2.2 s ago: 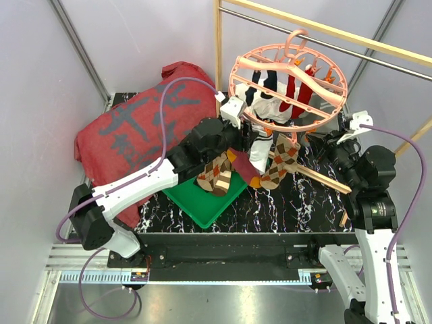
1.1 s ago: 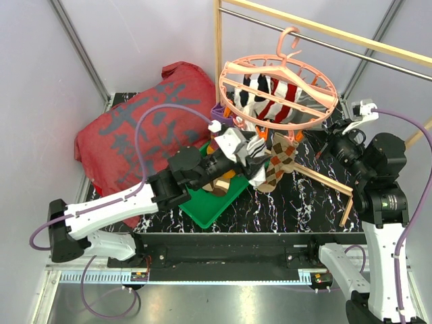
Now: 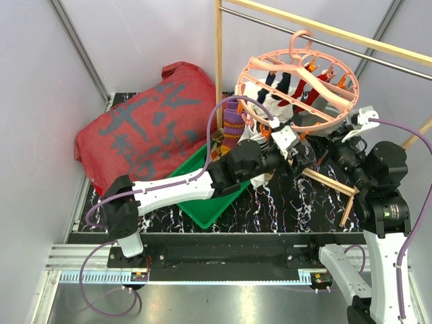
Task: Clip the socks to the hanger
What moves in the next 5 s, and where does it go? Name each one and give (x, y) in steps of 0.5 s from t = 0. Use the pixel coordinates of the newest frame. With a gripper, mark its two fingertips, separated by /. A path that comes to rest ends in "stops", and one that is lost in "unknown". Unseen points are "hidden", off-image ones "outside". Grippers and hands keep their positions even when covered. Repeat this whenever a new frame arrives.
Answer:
brown argyle sock: (213, 170) (213, 170) (213, 170) (213, 170) (213, 170) (213, 170) (213, 170) (213, 170) (213, 170) (209, 174) (204, 182)
robot's left gripper: (299, 142)/(312, 159) (294, 137)/(306, 152) (302, 140)/(305, 146) (303, 143)/(305, 146) (304, 144)/(306, 147) (305, 146)/(307, 149) (285, 141)/(297, 160) (215, 135)/(235, 145) (210, 151)/(220, 152) (205, 178)/(206, 179) (193, 186)/(198, 187)
robot's right gripper: (307, 134)/(307, 134) (307, 135)/(307, 135) (305, 136)/(305, 136) (302, 136)/(318, 134) (297, 138)/(312, 137) (299, 137)/(305, 137) (301, 138)/(307, 137) (304, 136)/(310, 136) stops

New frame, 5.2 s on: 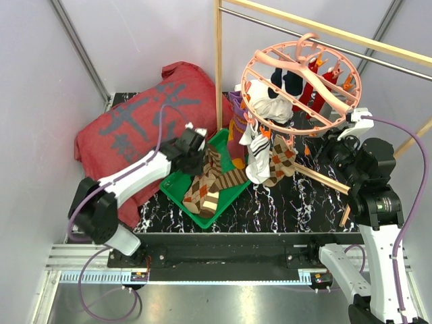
brown argyle sock: (202, 184) (201, 186) (201, 186) (200, 175) (201, 156) (244, 174) (280, 182) (288, 178) stops
robot's left gripper: (197, 172)/(202, 173) (206, 159)/(210, 160) (210, 158)/(210, 158) (204, 141)/(204, 141) (197, 140)/(197, 140) (245, 150)/(245, 150) (287, 172)/(287, 172) (296, 164)/(296, 164) (295, 159)/(295, 159) stops

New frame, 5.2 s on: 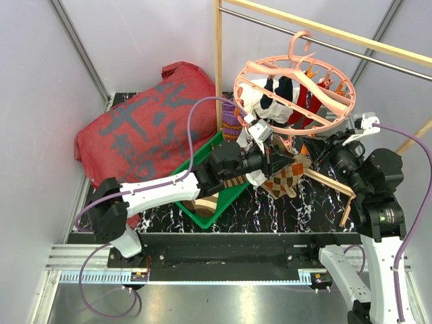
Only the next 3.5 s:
brown argyle sock: (287, 177) (288, 174) (287, 172) (287, 171) (306, 150) (319, 150) (324, 146) (326, 142)
brown argyle sock: (277, 161) (277, 161) (277, 161) (279, 161) (286, 156) (292, 161) (299, 156) (303, 150)
robot's left gripper: (294, 159)/(294, 159) (294, 156)/(294, 156) (296, 153)/(296, 153) (297, 151)/(297, 151) (290, 143)/(303, 157) (230, 129)/(251, 146) (156, 144)/(183, 149) (134, 151)/(162, 150)
robot's right gripper: (304, 136)/(309, 135) (303, 136)/(308, 135) (303, 136)/(307, 135) (297, 140)/(315, 136) (320, 161)/(348, 155) (340, 177)/(372, 177) (347, 180)/(378, 182) (346, 181)/(378, 184)

